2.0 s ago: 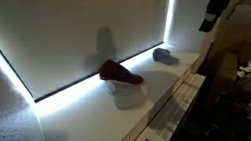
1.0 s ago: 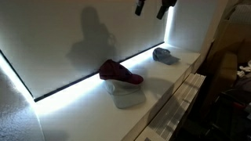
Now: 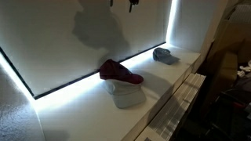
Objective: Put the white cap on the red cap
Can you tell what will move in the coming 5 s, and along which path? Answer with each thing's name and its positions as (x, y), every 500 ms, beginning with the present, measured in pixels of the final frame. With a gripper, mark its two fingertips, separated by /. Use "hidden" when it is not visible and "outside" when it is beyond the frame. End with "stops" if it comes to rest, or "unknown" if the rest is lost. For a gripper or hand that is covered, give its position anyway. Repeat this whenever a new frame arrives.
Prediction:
gripper: (129, 12)/(112, 7) (168, 14)/(154, 10) (178, 14)/(164, 10) (176, 29)/(167, 24) (173, 44)/(167, 39) (182, 35)/(177, 29) (207, 32)/(204, 27) (195, 32)/(195, 28) (181, 39)/(186, 36) (181, 38)/(186, 36) (183, 37)/(189, 37)

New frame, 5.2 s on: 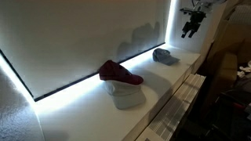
light grey-blue cap: (165, 57) (165, 57) (165, 57) (165, 57) (165, 57) (165, 57) (165, 57) (165, 57) (166, 57) (169, 58) (171, 58)
gripper: (183, 38)/(190, 37) (179, 40)/(186, 40) (193, 53)/(200, 52) (192, 53)/(198, 52) (178, 57)/(184, 54) (176, 56)/(182, 54) (161, 52)/(167, 49) (160, 52)/(166, 49) (160, 52)/(166, 49) (170, 58)/(177, 55) (170, 58)/(177, 55)

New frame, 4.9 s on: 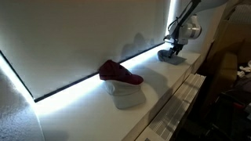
light grey-blue cap: (171, 58) (171, 57) (173, 56) (163, 54) (154, 52) (135, 49) (118, 47) (110, 47) (108, 47) (108, 54) (106, 67)
gripper: (170, 58)/(177, 55) (170, 58)/(177, 55) (173, 57)/(177, 55) (175, 54)/(175, 54) (154, 48)/(154, 48) (131, 40)/(131, 40) (115, 42)/(116, 42) (104, 42)/(105, 42) (107, 43)/(107, 43) (108, 43)/(108, 43) (97, 41)/(98, 39)

